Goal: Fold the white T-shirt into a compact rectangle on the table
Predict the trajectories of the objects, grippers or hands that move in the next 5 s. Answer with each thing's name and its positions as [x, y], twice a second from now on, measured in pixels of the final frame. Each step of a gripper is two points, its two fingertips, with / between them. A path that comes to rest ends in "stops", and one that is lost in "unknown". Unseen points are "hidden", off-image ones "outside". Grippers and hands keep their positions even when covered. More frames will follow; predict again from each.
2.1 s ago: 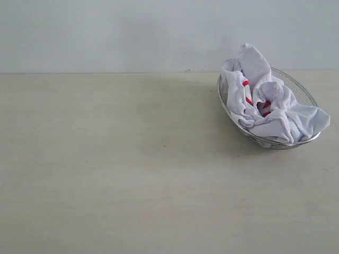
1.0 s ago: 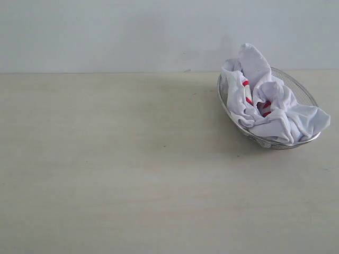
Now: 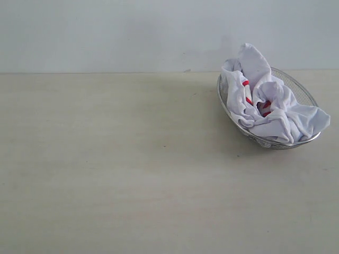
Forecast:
white T-shirt with red lettering: [269, 103] [269, 103] [269, 103] [269, 103] [269, 103] [269, 103] [269, 103] [271, 95] [277, 74] [263, 61] [221, 60]
robot's right gripper: outside outside outside outside outside [258, 75]/[289, 76] [255, 77]/[283, 75] [266, 109]/[269, 109] [287, 25]/[290, 25] outside outside

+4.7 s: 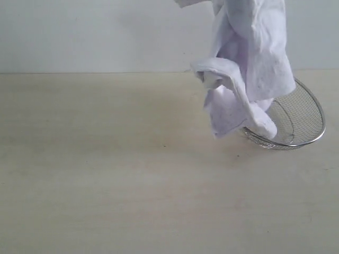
white T-shirt with red lettering: [247, 56] [204, 62] [206, 65] [208, 68] [208, 68] [209, 67] [210, 70] [209, 71] [213, 72] [215, 73] [209, 73]
robot's left gripper: outside outside outside outside outside outside [74, 40]/[75, 39] [138, 71]/[139, 70] [158, 74]/[167, 56] [187, 72]/[191, 67] [173, 66]/[174, 66]

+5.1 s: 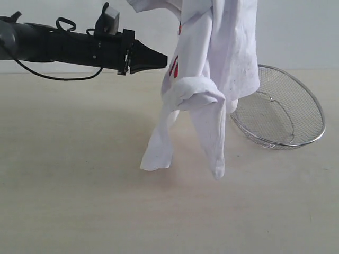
white T-shirt with red lettering: [208, 73] [213, 78] [213, 78] [215, 79] [218, 80] [216, 82] [212, 82] [189, 95] [183, 125] stops
robot's left gripper: [168, 61]/[168, 60] [154, 62]/[156, 59] [181, 91]/[201, 75] [205, 91]/[219, 69] [209, 88]/[212, 83] [197, 85]/[197, 84] [168, 66]/[168, 66] [118, 64]/[120, 64] [95, 67]/[97, 66] [138, 80]/[140, 80] [159, 130]/[161, 130]
robot's right gripper: outside outside outside outside outside outside outside [204, 23]/[206, 25] [195, 55]/[202, 60] [191, 46]/[212, 58] [238, 12]/[239, 12]

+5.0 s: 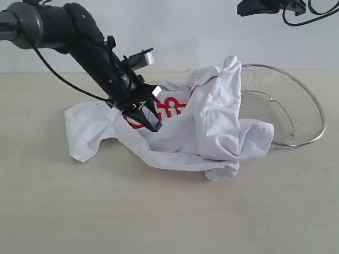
wire mesh basket: [273, 107] [273, 107] [273, 107] [273, 107] [274, 105] [285, 94] [298, 90] [307, 92] stops
robot's left gripper: [159, 130]/[161, 130] [166, 153]/[168, 153] [146, 164]/[148, 165] [140, 152]/[142, 153] [141, 151]/[142, 151] [142, 150]/[143, 151] [142, 150]/[144, 151] [144, 150]/[146, 151] [161, 136]/[163, 136] [190, 160]/[195, 161] [181, 174]/[187, 175]
robot's right gripper: [238, 12]/[239, 12] [243, 20]/[243, 20] [275, 67]/[275, 67] [295, 84]/[319, 92] [303, 108]/[305, 109] [316, 91]/[317, 91] [331, 84]/[331, 84] [326, 82]/outside [275, 50]/[285, 57] [215, 137]/[237, 141] [199, 156]/[200, 156]

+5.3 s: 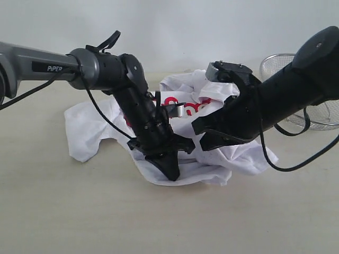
white T-shirt with red lettering: [184, 130] [171, 140] [157, 150] [152, 154] [152, 155] [155, 157] [167, 157] [174, 157] [174, 157] [174, 157] [175, 160]
robot's left gripper: [174, 181]/[176, 181] [145, 188]/[146, 189] [106, 229]/[107, 230] [107, 230]/[108, 231] [108, 231]/[110, 232] [109, 231]/[111, 232] [105, 223]/[107, 225] [105, 210]/[107, 211] [101, 182]/[102, 183] [102, 178]/[103, 178] [102, 177]/[103, 178]
robot's right gripper: [202, 146]/[202, 146] [212, 154]/[212, 154] [213, 163]/[213, 163] [163, 205]/[189, 199] [150, 219]/[175, 204] [191, 202]/[191, 201] [259, 175]/[259, 175] [253, 176]/[269, 170] [196, 197]/[204, 193] [198, 211]/[198, 211] [203, 236]/[203, 235]

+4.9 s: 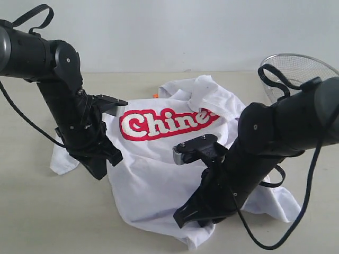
white T-shirt with red lettering: [174, 158] [176, 162] [176, 162] [175, 162] [172, 162] [152, 154] [151, 153] [150, 151] [144, 146] stops
robot's left gripper: [102, 177]/[103, 178] [102, 177]/[103, 178] [101, 166]/[102, 166] [109, 135]/[111, 135] [96, 131]/[97, 131] [75, 107]/[77, 107] [129, 152]/[130, 152] [117, 150]/[119, 150] [112, 142]/[113, 142] [111, 144]/[112, 144] [109, 144]/[111, 144]
robot's right gripper: [200, 224]/[200, 224] outside [182, 187]/[182, 187] [190, 115]/[190, 115] [187, 139]/[187, 139] [187, 144]/[187, 144] [186, 128]/[186, 128] [184, 130]/[184, 130] [204, 172]/[213, 174] [182, 182]/[200, 188] [199, 170]/[199, 170]

